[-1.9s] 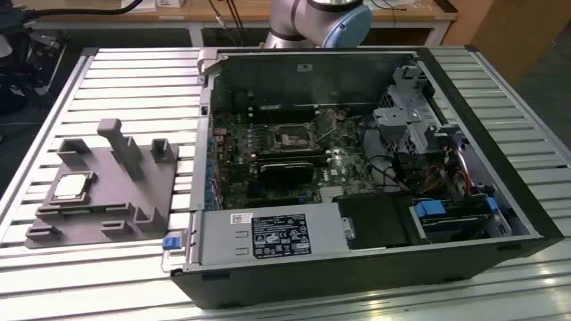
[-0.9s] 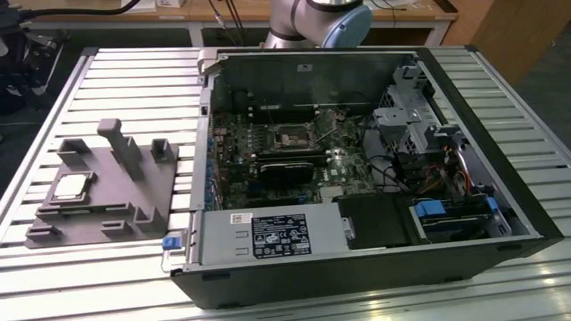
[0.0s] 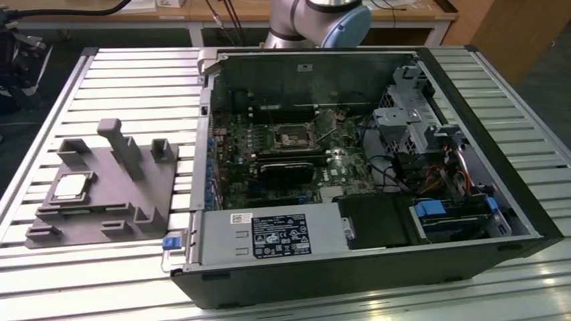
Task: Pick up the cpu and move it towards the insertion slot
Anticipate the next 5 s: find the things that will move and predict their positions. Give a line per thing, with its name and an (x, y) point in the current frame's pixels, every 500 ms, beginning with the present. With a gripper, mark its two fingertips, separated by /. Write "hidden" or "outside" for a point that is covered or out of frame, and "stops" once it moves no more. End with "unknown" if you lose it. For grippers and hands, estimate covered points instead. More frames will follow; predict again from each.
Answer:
gripper: (35, 107)/(35, 107) (31, 108)/(25, 108) (34, 109)/(14, 110) (41, 110)/(5, 112) (44, 113)/outside (44, 118)/outside (45, 124)/outside (47, 129)/outside (49, 133)/outside (52, 138)/(3, 141) (54, 142)/(6, 145)

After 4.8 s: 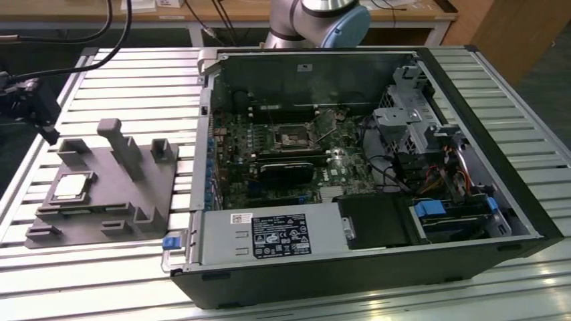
gripper: (53, 140)/(5, 143) (55, 144)/(8, 147) (58, 147)/(10, 150) (60, 149)/(13, 152) (62, 152)/(15, 155) (64, 155)/(19, 158) (67, 159)/(23, 162) (70, 163)/(26, 166) (73, 167)/(29, 170) (75, 170)/(32, 174) (78, 173)/(35, 177)

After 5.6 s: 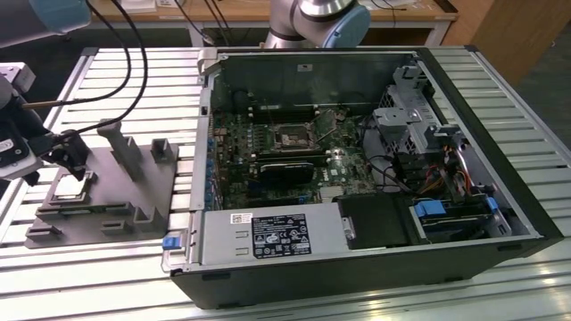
gripper: (81, 176)/(39, 180) (83, 179)/(41, 183) (85, 182)/(45, 186) (88, 184)/(48, 188) (89, 185)/(53, 189) (90, 186)/(55, 189) (90, 186)/(55, 189) (88, 187)/(58, 189) stops

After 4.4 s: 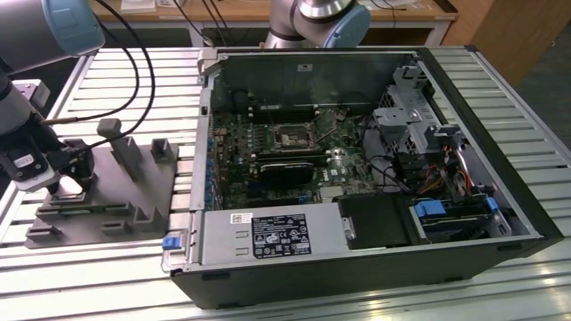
silver square CPU: (70, 185) (69, 184) (66, 181) (63, 178) (62, 177) (61, 175) (60, 174) (58, 173) stops
gripper: (87, 187)/(60, 189) (85, 185)/(58, 188) (84, 183)/(56, 186) (82, 181)/(54, 184) (80, 179)/(52, 182) (79, 177)/(51, 180) (77, 176)/(49, 178) stops

